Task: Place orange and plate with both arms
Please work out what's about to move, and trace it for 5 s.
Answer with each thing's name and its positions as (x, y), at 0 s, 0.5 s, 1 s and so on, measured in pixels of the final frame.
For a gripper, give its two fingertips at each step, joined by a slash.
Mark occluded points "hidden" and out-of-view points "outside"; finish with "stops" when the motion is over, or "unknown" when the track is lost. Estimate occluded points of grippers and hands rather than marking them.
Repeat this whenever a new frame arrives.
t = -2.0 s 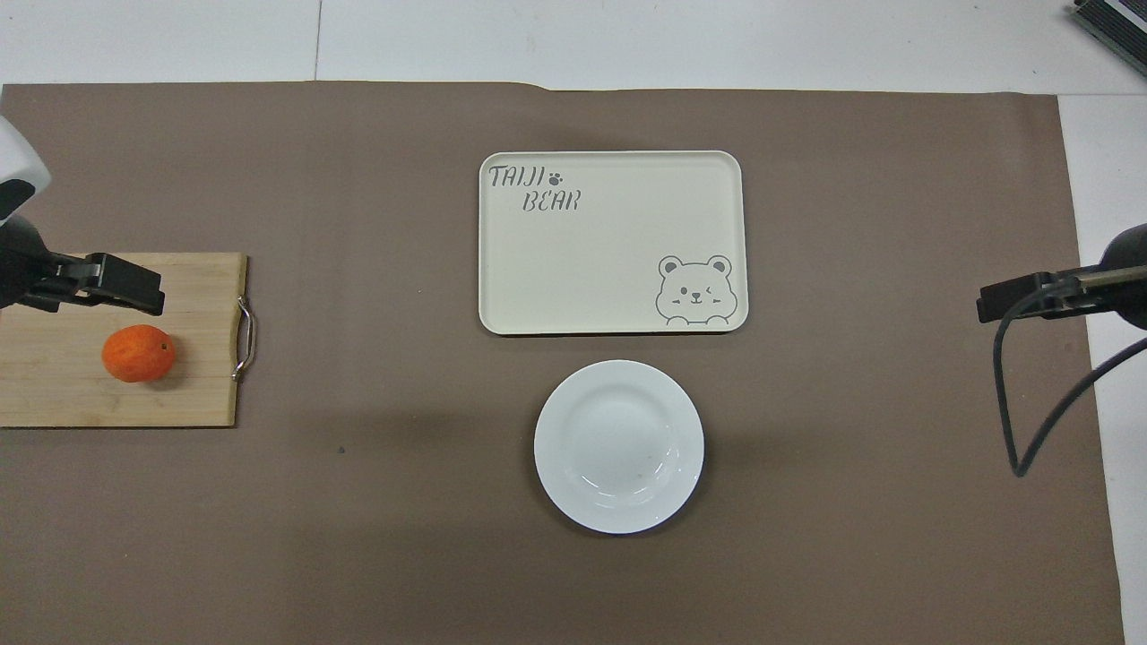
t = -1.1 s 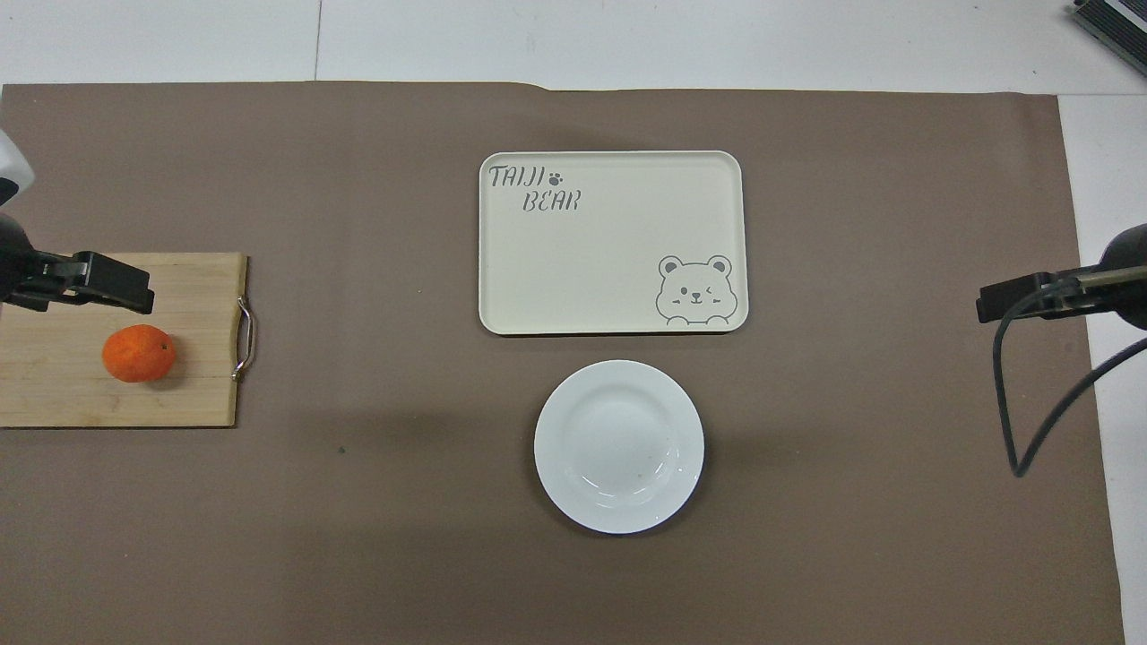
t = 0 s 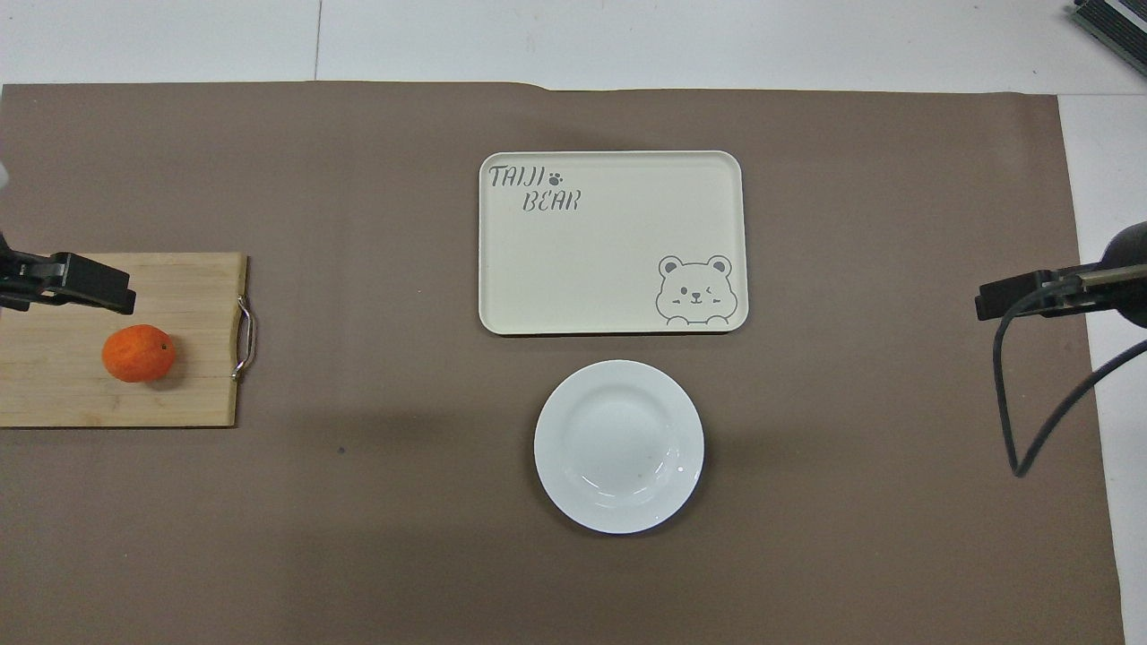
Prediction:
orange: (138, 353) (138, 353) (138, 353) (138, 353) (138, 353) (138, 353) (136, 351) (131, 342) (116, 320) (177, 298) (295, 311)
robot's left gripper: (119, 300)/(19, 298) (54, 309)/outside (45, 327)/outside (96, 347)/(20, 334) (140, 364)/(71, 353) (148, 357)/(80, 348) (164, 362)/(103, 357) (152, 341)/(99, 336) (103, 322)/(43, 315) (214, 307)/(152, 307) (359, 324)/(297, 328)

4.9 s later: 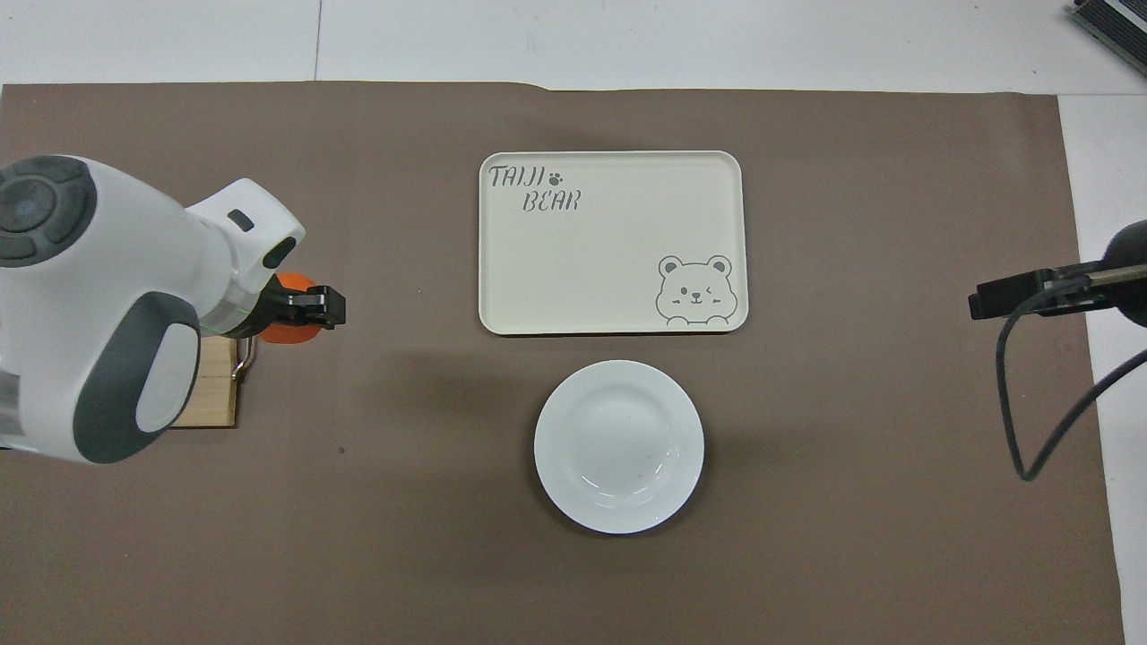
orange: (287, 308) (361, 330) hidden hidden hidden (634, 432) (626, 409) stops
robot's left gripper: (345, 321)/(284, 324) (463, 367)/(402, 371) (572, 422)/(513, 426) (628, 438)/(576, 444) (643, 455)/(594, 460) (609, 407)/(541, 424) (512, 339)/(444, 360) (390, 295)/(319, 309) (237, 299)/(158, 303) (139, 307)/(42, 306) (118, 322)/(17, 318)
robot's right gripper: (1066, 299)/(972, 307) (1066, 299)/(972, 307) (1066, 299)/(972, 307) (1066, 299)/(972, 307) (1066, 299)/(972, 307) (1064, 310)/(971, 319) (1033, 340)/(952, 344) (896, 352)/(841, 356) (798, 376)/(758, 382) (740, 410)/(714, 418) (713, 434)/(689, 441)

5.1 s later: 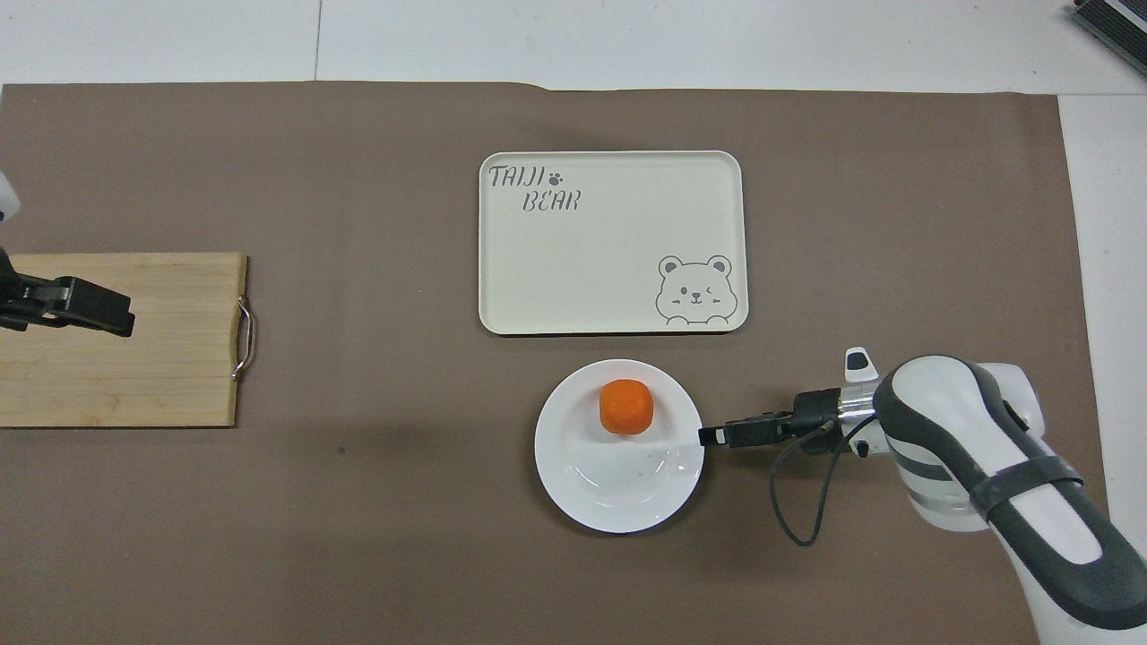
orange: (625, 407) (625, 407) (620, 406) (613, 467) (584, 439) (557, 333) (551, 242) (558, 213) (558, 214) (569, 225) (572, 225)
white plate: (618, 446) (618, 446) (615, 444) (610, 432) (606, 419) (595, 336) (590, 249) (596, 221) (596, 224) (602, 231) (605, 233)
robot's right gripper: (709, 439)/(684, 446) (687, 446)/(660, 453) (673, 447)/(666, 448) (669, 438)/(667, 438) (661, 409)/(660, 409) (653, 341)/(652, 341) (648, 268)/(647, 267) (654, 237)/(653, 235) (651, 247)/(650, 246) (668, 257)/(660, 252) (715, 255)/(679, 237)

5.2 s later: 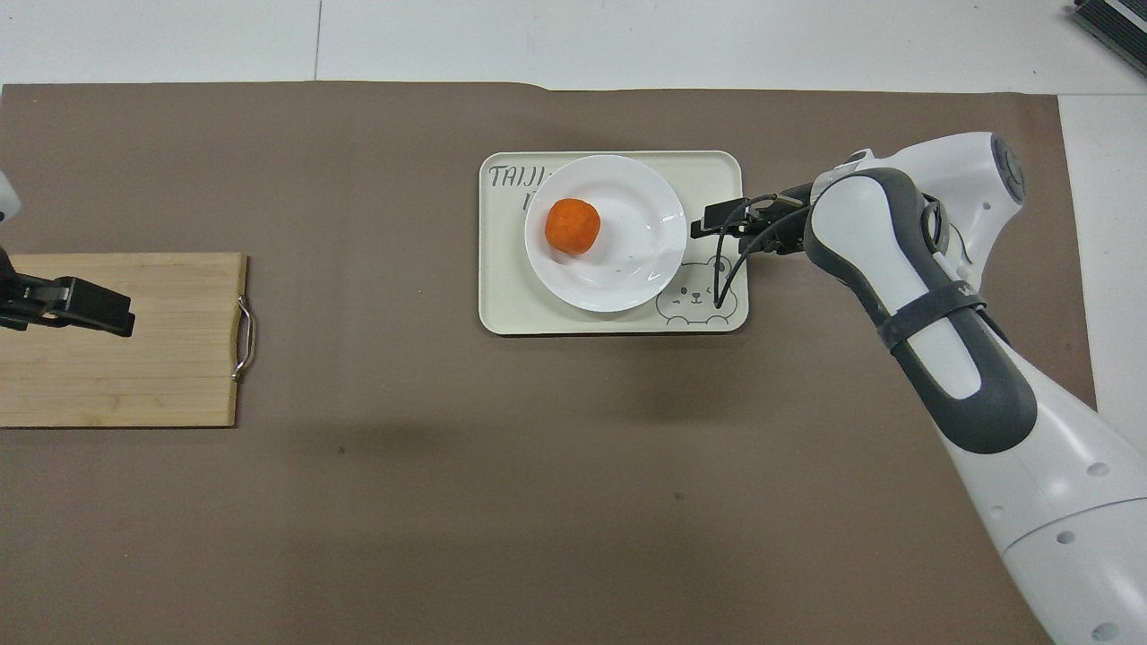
robot's right gripper: (735, 247)/(692, 232) (825, 224)/(763, 220) (925, 237)/(856, 231) (1011, 266)/(930, 261) (1092, 300)/(997, 298) (1116, 317)/(1019, 313) (1122, 323)/(1025, 319) (1127, 324)/(1029, 321) stops

